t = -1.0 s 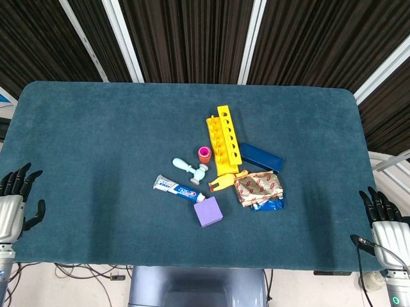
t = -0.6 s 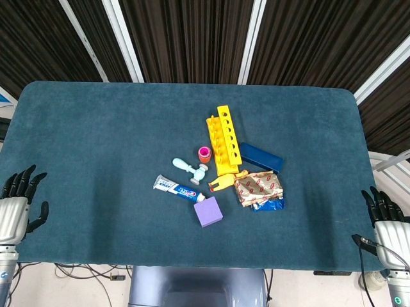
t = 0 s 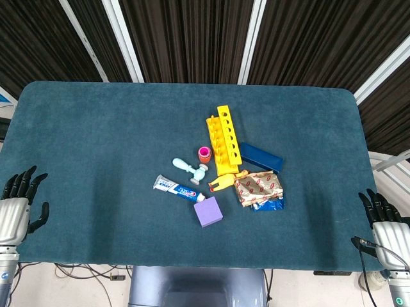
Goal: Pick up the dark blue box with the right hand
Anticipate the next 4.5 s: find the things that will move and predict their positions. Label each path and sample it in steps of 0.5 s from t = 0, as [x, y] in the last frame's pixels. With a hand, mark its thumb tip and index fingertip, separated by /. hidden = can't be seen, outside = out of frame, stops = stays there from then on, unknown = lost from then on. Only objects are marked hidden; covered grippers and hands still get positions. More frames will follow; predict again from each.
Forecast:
dark blue box: [261, 157] [261, 157] [261, 157] [261, 157] [261, 157] [261, 157] [261, 157] [261, 153] [273, 139] [303, 141]
right robot hand: [352, 239]/[359, 193] [332, 234]/[329, 186] [302, 196]/[300, 151] [278, 177]/[280, 137] [275, 173]/[277, 139] [270, 171]/[273, 144] [270, 171]/[272, 147] [269, 168]/[273, 148] [277, 155]/[287, 138] [307, 161]/[319, 139]

